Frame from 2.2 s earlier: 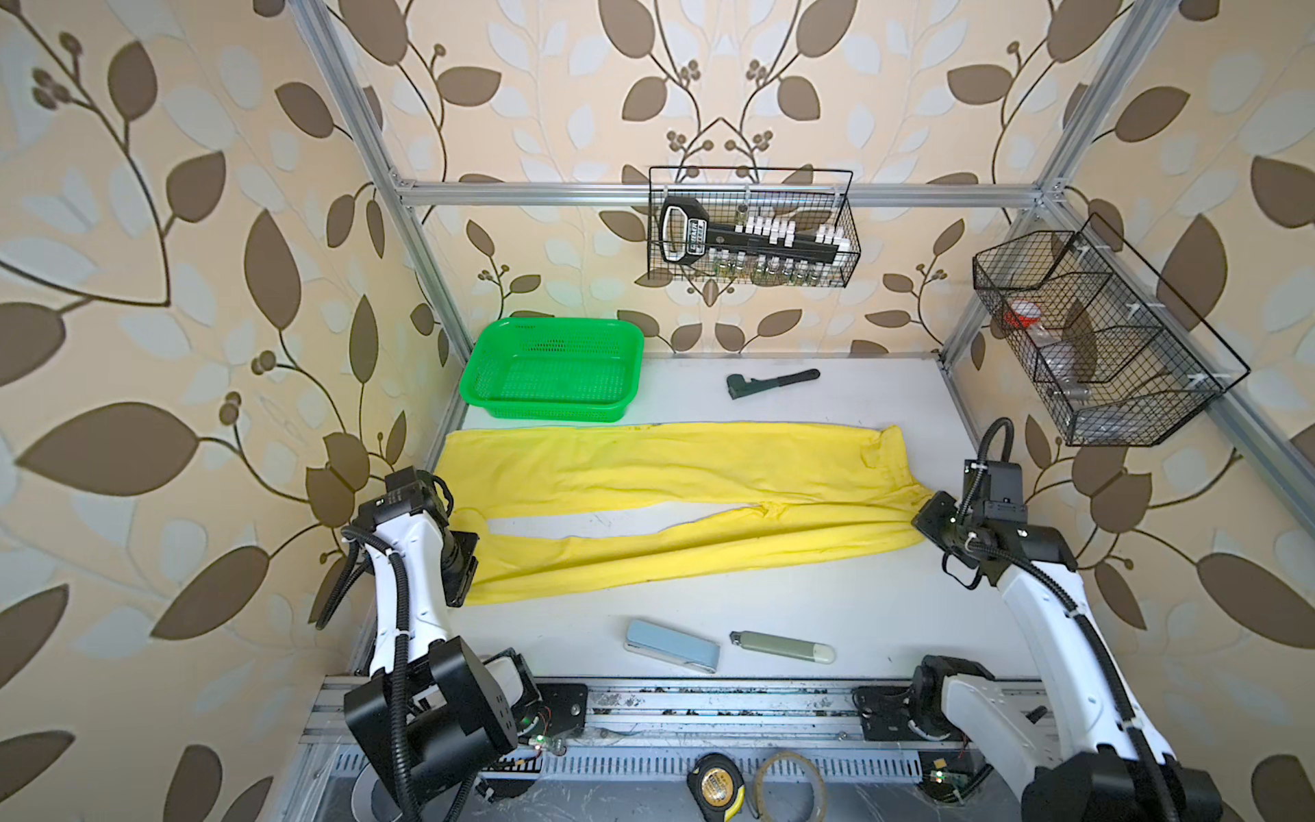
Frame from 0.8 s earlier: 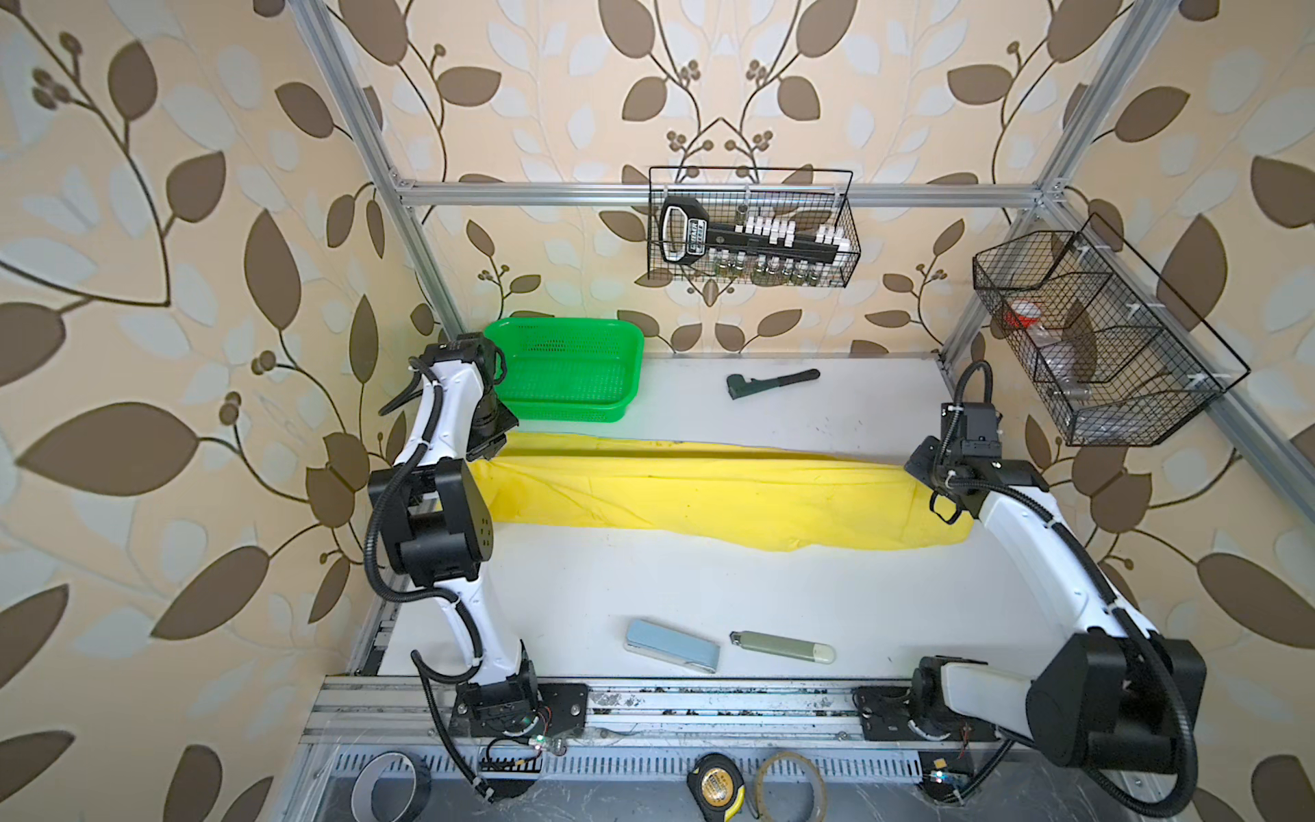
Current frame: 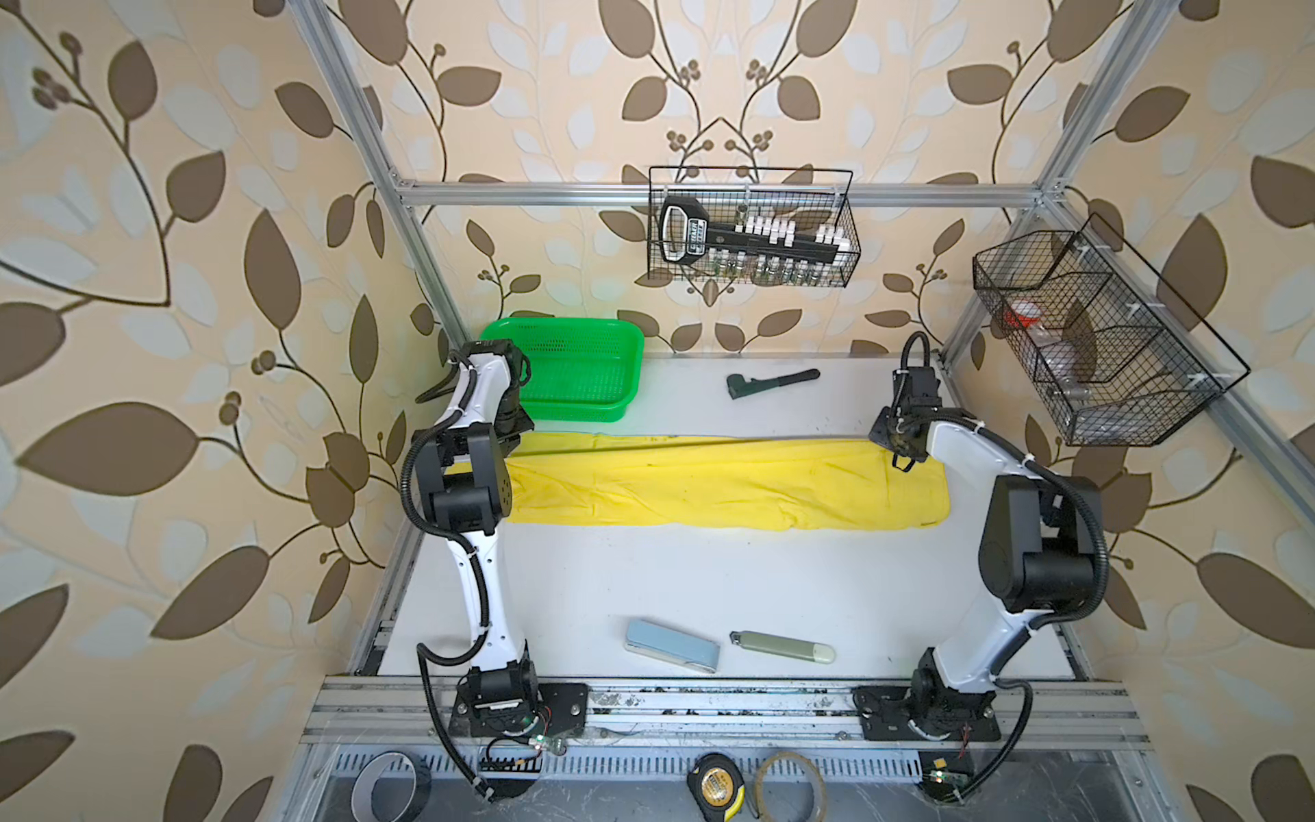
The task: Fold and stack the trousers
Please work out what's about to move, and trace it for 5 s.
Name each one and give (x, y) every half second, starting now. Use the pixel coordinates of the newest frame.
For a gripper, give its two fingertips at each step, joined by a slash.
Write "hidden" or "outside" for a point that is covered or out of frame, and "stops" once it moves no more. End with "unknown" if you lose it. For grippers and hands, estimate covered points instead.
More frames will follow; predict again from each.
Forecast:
yellow trousers: (707, 483) (701, 475) (701, 475) (702, 481) (716, 496) (731, 511) (742, 515) stops
robot's left gripper: (499, 456)/(499, 456) (483, 443)/(501, 437) (471, 441)/(499, 429) (528, 476)/(553, 464) (546, 490)/(568, 480) (571, 525)/(595, 515) (540, 519)/(575, 513) (495, 493)/(530, 491) (470, 463)/(505, 464) (487, 527)/(525, 513) (468, 574)/(500, 544)
robot's right gripper: (894, 437)/(896, 438) (876, 430)/(891, 437) (857, 405)/(885, 416) (787, 479)/(811, 484) (780, 497)/(806, 501) (836, 522)/(866, 533) (855, 528)/(887, 539) (853, 532)/(885, 542) (850, 531)/(881, 540) (793, 527)/(821, 524) (750, 552)/(774, 533)

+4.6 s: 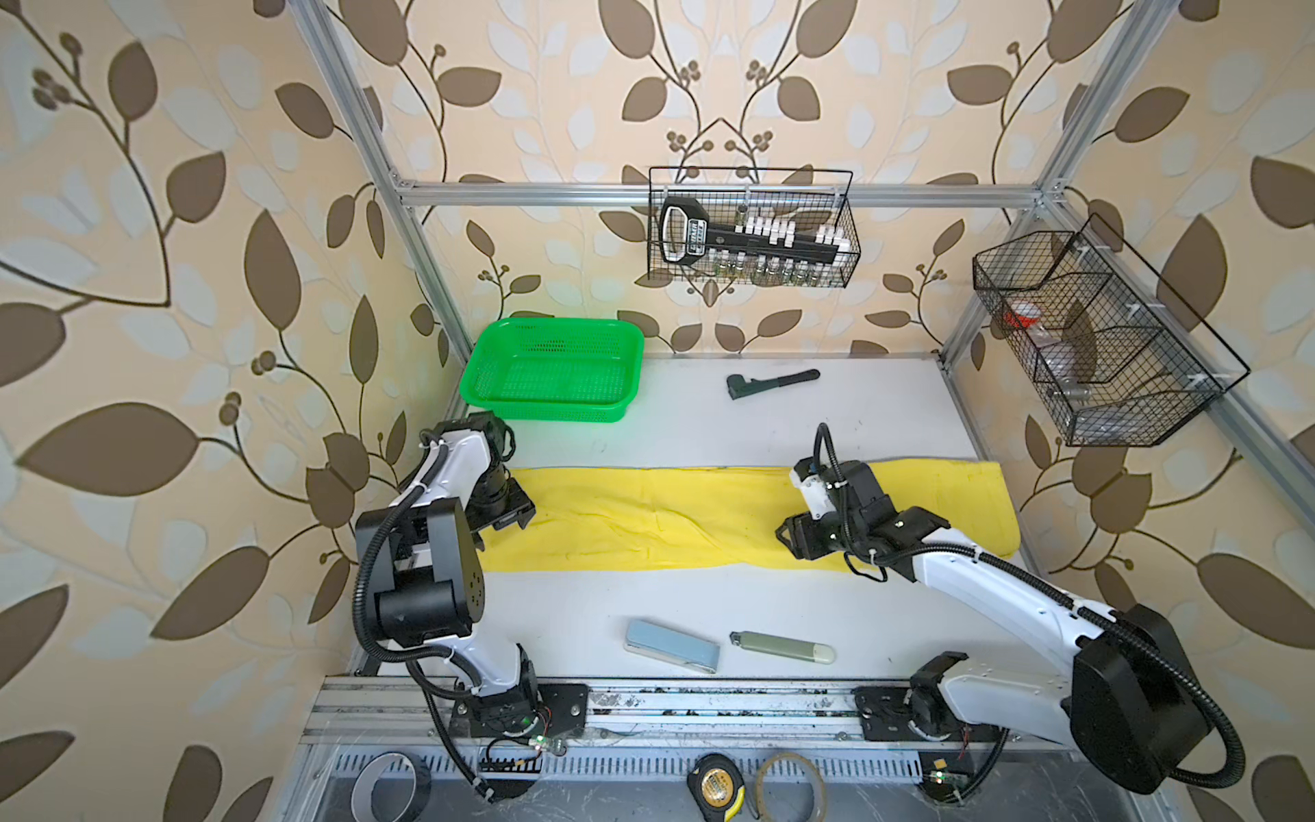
yellow trousers: (744, 516) (744, 516) (744, 516) (738, 516) (708, 517) (709, 517) (741, 516) (749, 516) stops
robot's left gripper: (484, 547)/(520, 527) (463, 566)/(498, 537) (471, 542)/(501, 523) (483, 520)/(485, 518) (427, 492)/(429, 491) (521, 449)/(523, 447) (674, 463)/(676, 462) (742, 499)/(744, 498) (743, 509)/(762, 503) (736, 501)/(769, 499) (600, 507)/(638, 503)
robot's right gripper: (777, 534)/(804, 525) (746, 553)/(770, 534) (746, 532)/(776, 515) (768, 512)/(799, 500) (765, 515)/(796, 504) (791, 495)/(822, 490) (809, 485)/(841, 482) (811, 487)/(843, 483) (812, 492)/(844, 488) (814, 492)/(846, 488) (805, 502)/(836, 498)

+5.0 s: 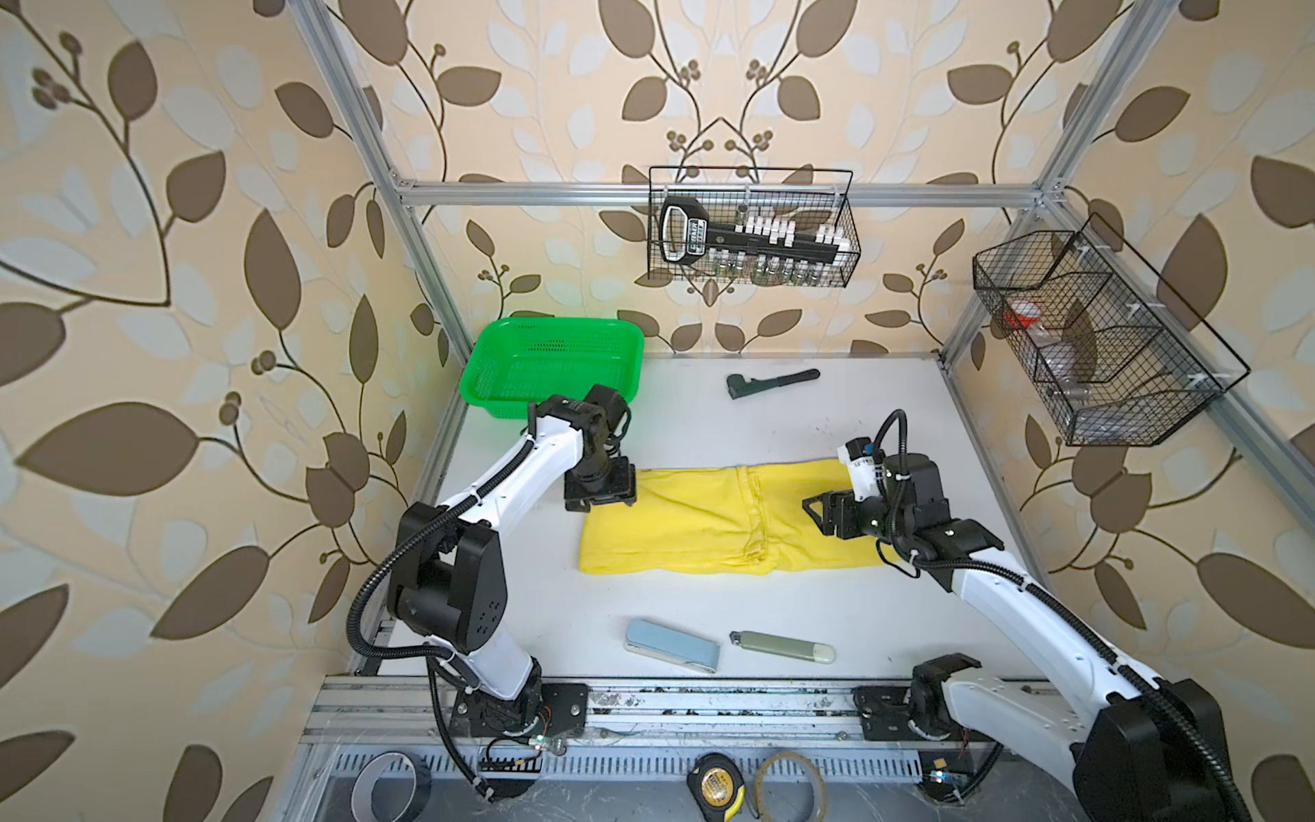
yellow trousers: (754, 516) (754, 516) (754, 516) (708, 514) (702, 514) (704, 514) (713, 511) (721, 508) stops
robot's left gripper: (594, 509)/(632, 504) (577, 538)/(607, 531) (599, 541)/(604, 540) (555, 503)/(557, 503) (538, 456)/(540, 455) (682, 458)/(684, 458) (770, 497)/(772, 497) (784, 513)/(786, 513) (777, 515)/(799, 514) (686, 485)/(706, 480) (666, 548)/(678, 546)
robot's right gripper: (803, 504)/(834, 499) (780, 512)/(810, 504) (766, 519)/(795, 509) (787, 505)/(818, 499) (793, 516)/(822, 514) (793, 531)/(804, 531) (791, 530)/(798, 530) (789, 530)/(796, 531) (806, 516)/(820, 518) (783, 501)/(795, 501) (774, 537)/(786, 537)

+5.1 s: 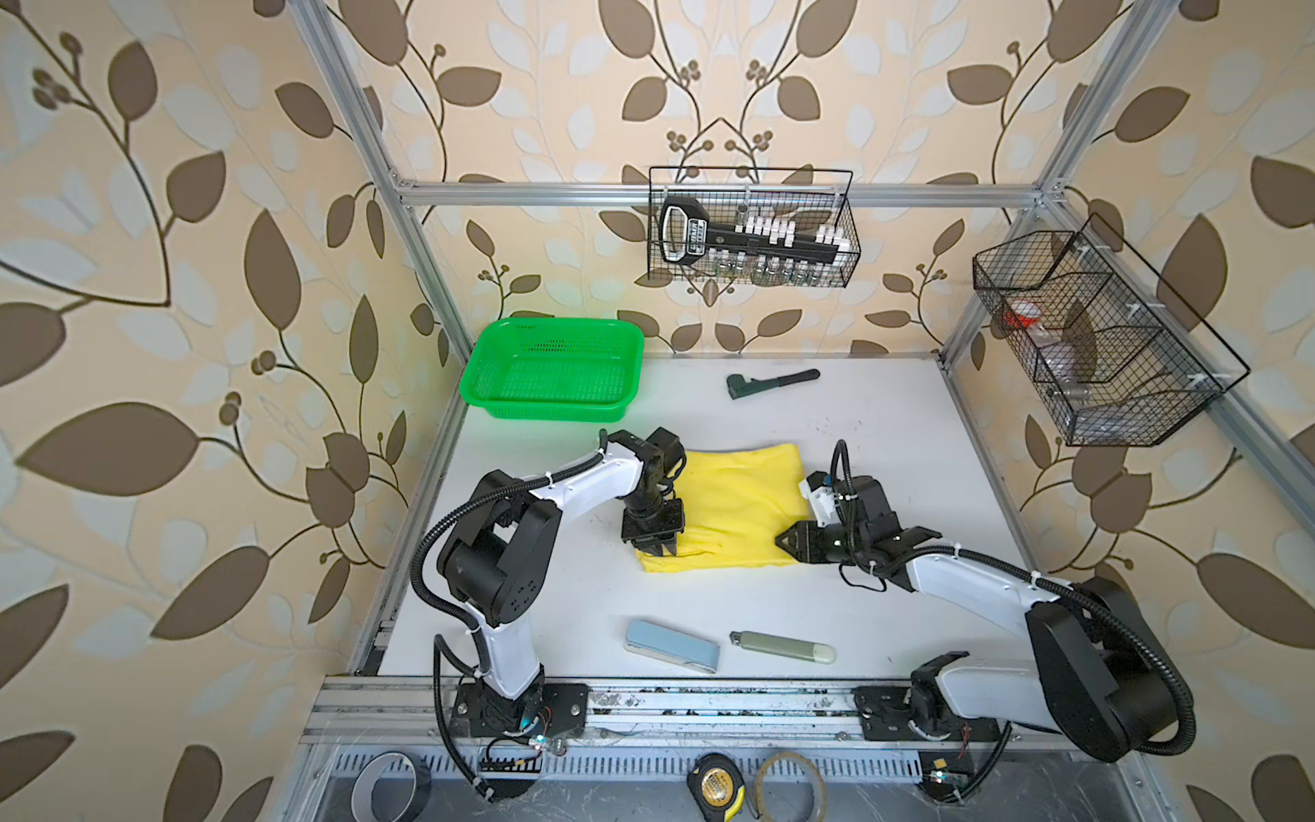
yellow trousers: (725, 508) (725, 508) (721, 509) (715, 514) (712, 518) (714, 519) (699, 522) (639, 514) (612, 501) (611, 499) (588, 486)
robot's left gripper: (663, 555)/(675, 553) (645, 565)/(657, 562) (654, 495)/(662, 493) (644, 557)/(650, 556) (634, 559)/(650, 556) (644, 502)/(672, 498) (656, 547)/(685, 543) (584, 520)/(612, 517) (550, 487)/(582, 483) (618, 508)/(651, 500) (593, 502)/(624, 495)
robot's right gripper: (777, 542)/(789, 542) (774, 543)/(786, 543) (762, 523)/(774, 523) (767, 542)/(781, 542) (763, 529)/(781, 530) (764, 515)/(785, 515) (755, 526)/(775, 527) (691, 534)/(710, 532) (699, 496)/(721, 492) (806, 470)/(838, 472) (811, 476)/(843, 479)

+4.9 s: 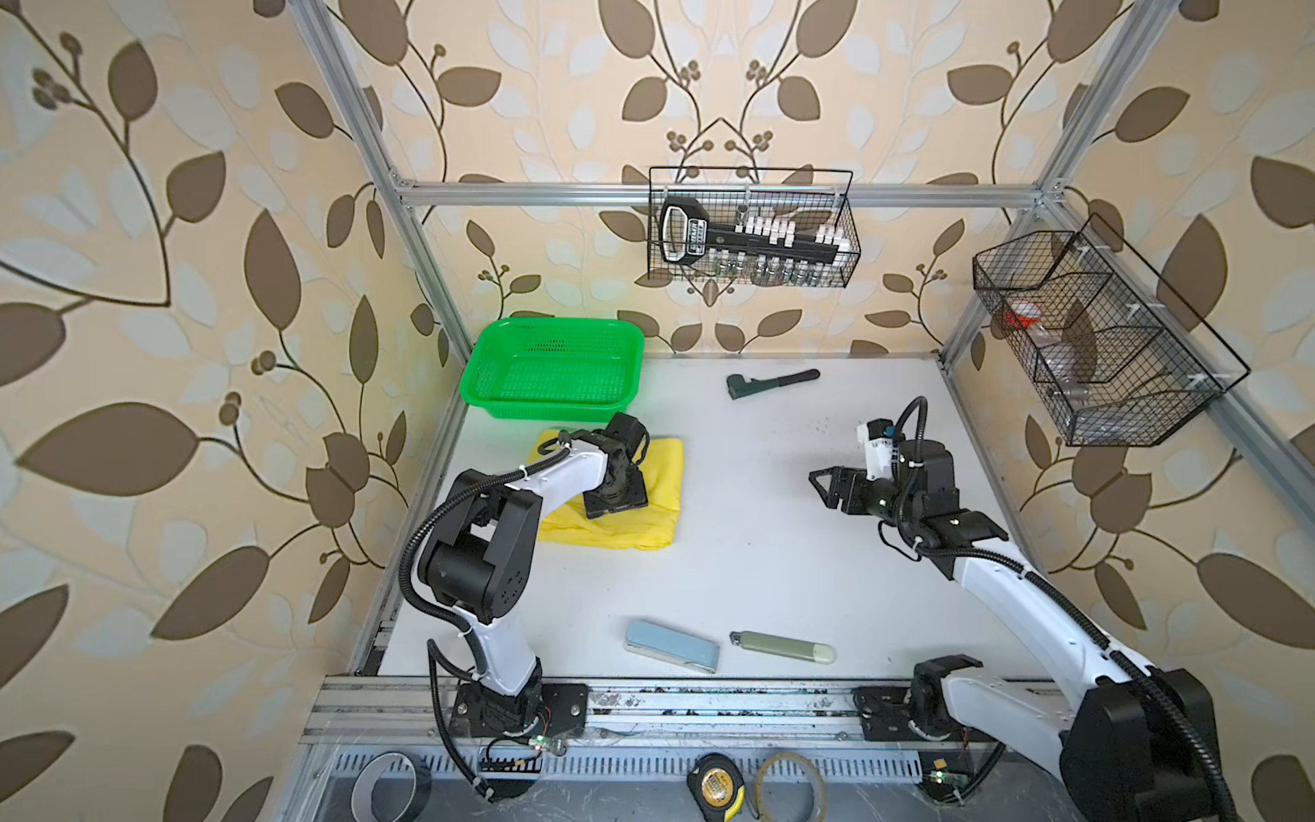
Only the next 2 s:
yellow trousers: (600, 491) (542, 464) (530, 462) stops
robot's left gripper: (602, 509)/(634, 501) (549, 482)/(579, 474) (534, 474)/(570, 467) (523, 481)/(573, 478) (523, 460)/(571, 454)
robot's right gripper: (811, 476)/(843, 478) (810, 480)/(843, 483) (813, 475)/(847, 478) (847, 474)/(896, 480) (854, 485)/(906, 487)

